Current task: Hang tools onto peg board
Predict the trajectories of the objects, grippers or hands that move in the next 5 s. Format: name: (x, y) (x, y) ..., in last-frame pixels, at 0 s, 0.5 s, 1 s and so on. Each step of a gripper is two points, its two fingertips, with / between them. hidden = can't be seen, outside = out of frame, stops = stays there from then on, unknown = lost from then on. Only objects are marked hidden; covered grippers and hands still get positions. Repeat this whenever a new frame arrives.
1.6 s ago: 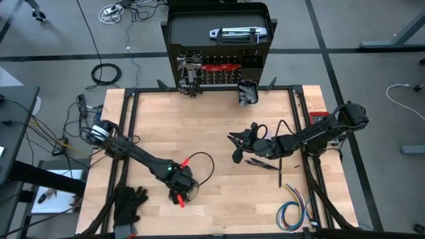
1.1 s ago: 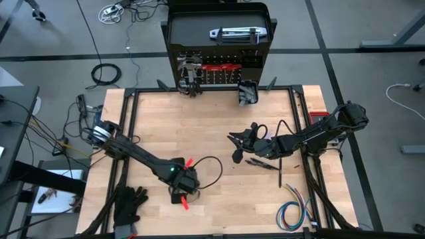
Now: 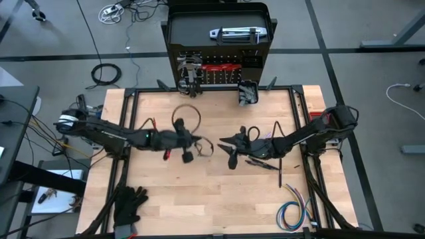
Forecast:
safety glasses: (205, 147) (204, 140) (203, 136) (202, 136) (206, 135) (209, 133) (211, 126) (213, 121) (214, 116) (214, 119) (214, 120)
robot's left gripper: (200, 138)/(200, 138) (207, 124)/(207, 124) (206, 126)/(206, 126) (207, 127)/(207, 127) (208, 127)/(208, 127) (210, 127)/(210, 127) (206, 113)/(208, 120) (203, 115)/(207, 127) (208, 114)/(214, 128) (211, 109)/(219, 122) (213, 114)/(215, 117)
robot's right gripper: (218, 144)/(220, 139) (213, 131)/(216, 124) (207, 125)/(209, 118) (207, 127)/(210, 120) (206, 131)/(208, 124) (208, 124)/(209, 123) (213, 117)/(213, 117) (222, 107)/(223, 106) (220, 107)/(220, 106) (218, 111)/(218, 110) (217, 112)/(218, 111)

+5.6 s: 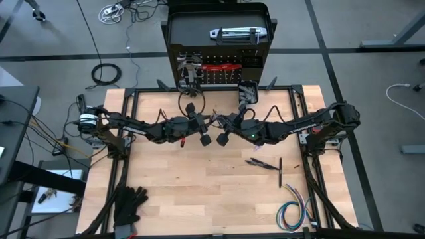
safety glasses: (215, 121) (215, 124) (215, 127) (214, 129) (214, 129) (214, 128) (214, 125) (214, 123) (194, 113) (187, 108) (187, 106)
robot's left gripper: (215, 117)/(216, 120) (215, 117)/(220, 130) (216, 120)/(220, 135) (218, 125)/(220, 136) (218, 127)/(219, 135) (217, 126)/(219, 133) (217, 125)/(218, 133) (215, 123)/(217, 130) (198, 116)/(200, 122) (175, 102)/(179, 107) (188, 105)/(192, 110)
robot's right gripper: (216, 115)/(217, 114) (216, 119)/(216, 118) (213, 124)/(214, 123) (213, 125)/(213, 124) (214, 123)/(214, 122) (221, 119)/(221, 117) (224, 115)/(225, 113) (224, 118)/(225, 115) (225, 128)/(227, 123) (223, 137)/(225, 132) (224, 135)/(226, 130)

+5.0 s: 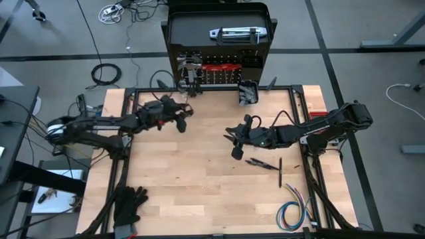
safety glasses: (187, 106) (199, 104) (202, 97) (202, 92) (200, 87) (199, 84) (199, 83) stops
robot's left gripper: (188, 105)/(192, 110) (200, 98)/(205, 102) (203, 92)/(208, 95) (204, 87)/(210, 90) (202, 86)/(208, 89) (202, 85)/(208, 88) (203, 85)/(208, 89) (202, 83)/(207, 87) (202, 83)/(207, 87) (204, 87)/(209, 92) (202, 86)/(207, 90)
robot's right gripper: (224, 135)/(226, 130) (228, 129)/(230, 124) (236, 125)/(238, 119) (236, 128)/(237, 122) (235, 130)/(236, 124) (235, 131)/(236, 125) (235, 131)/(236, 125) (236, 131)/(236, 126) (236, 132)/(237, 126) (238, 131)/(238, 125) (240, 131)/(240, 125)

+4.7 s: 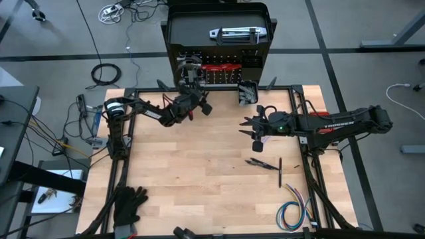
black pen: (264, 164) (264, 164) (264, 164) (264, 164) (264, 164) (264, 164) (264, 164) (263, 164) (262, 163) (257, 157) (250, 137)
black pen: (258, 165) (258, 165) (258, 165) (258, 165) (258, 165) (258, 165) (258, 165) (257, 164) (256, 164) (251, 158) (245, 138)
robot's left gripper: (204, 88)/(209, 92) (203, 85)/(209, 88) (202, 85)/(208, 87) (201, 84)/(210, 89) (202, 87)/(212, 92) (212, 101)/(219, 108) (223, 134)/(226, 144) (220, 140)/(224, 151) (217, 153)/(221, 164) (213, 151)/(218, 162) (214, 148)/(220, 158)
robot's right gripper: (239, 131)/(240, 125) (239, 131)/(240, 125) (240, 132)/(241, 126) (240, 132)/(240, 127) (240, 133)/(241, 127) (246, 134)/(247, 128) (258, 154)/(258, 149) (264, 169)/(265, 162) (261, 168)/(262, 162) (256, 162)/(256, 159) (245, 150)/(245, 147)

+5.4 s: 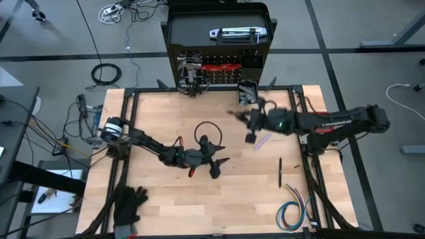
black pen: (246, 115) (249, 96) (252, 77) (254, 62) stops
black pen: (240, 116) (244, 97) (248, 78) (251, 63) stops
robot's left gripper: (225, 148)/(229, 158) (227, 144)/(231, 154) (228, 140)/(231, 149) (228, 140)/(231, 149) (228, 140)/(231, 150) (228, 140)/(231, 150) (228, 140)/(231, 150) (233, 141)/(237, 150) (248, 141)/(251, 150) (254, 140)/(257, 149) (256, 139)/(258, 148)
robot's right gripper: (236, 118)/(237, 114) (243, 78)/(245, 74) (248, 63)/(250, 59) (247, 59)/(250, 55) (245, 63)/(248, 59) (248, 62)/(251, 56) (255, 67)/(259, 61) (252, 110)/(255, 105) (258, 128)/(261, 124) stops

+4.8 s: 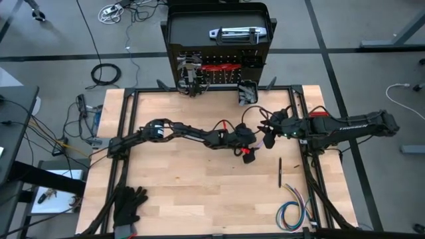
purple pen: (263, 141) (260, 136) (257, 132) (254, 126) (252, 124) (251, 125) (250, 125) (250, 126) (249, 128) (245, 133) (244, 136)
robot's left gripper: (256, 138)/(259, 148) (252, 144)/(253, 147) (245, 141)/(245, 141) (238, 141)/(238, 141) (243, 143)/(243, 143) (230, 141)/(230, 141) (218, 136)/(218, 136) (214, 139)/(214, 139) (214, 141)/(214, 141) (214, 139)/(216, 144) (224, 144)/(226, 149)
robot's right gripper: (258, 127)/(261, 123) (257, 130)/(259, 125) (259, 139)/(261, 134) (261, 144)/(263, 139) (261, 135)/(264, 131) (258, 135)/(260, 130) (256, 132)/(258, 126) (256, 128)/(259, 122) (254, 131)/(254, 130) (250, 134)/(250, 134) (250, 137)/(251, 133)

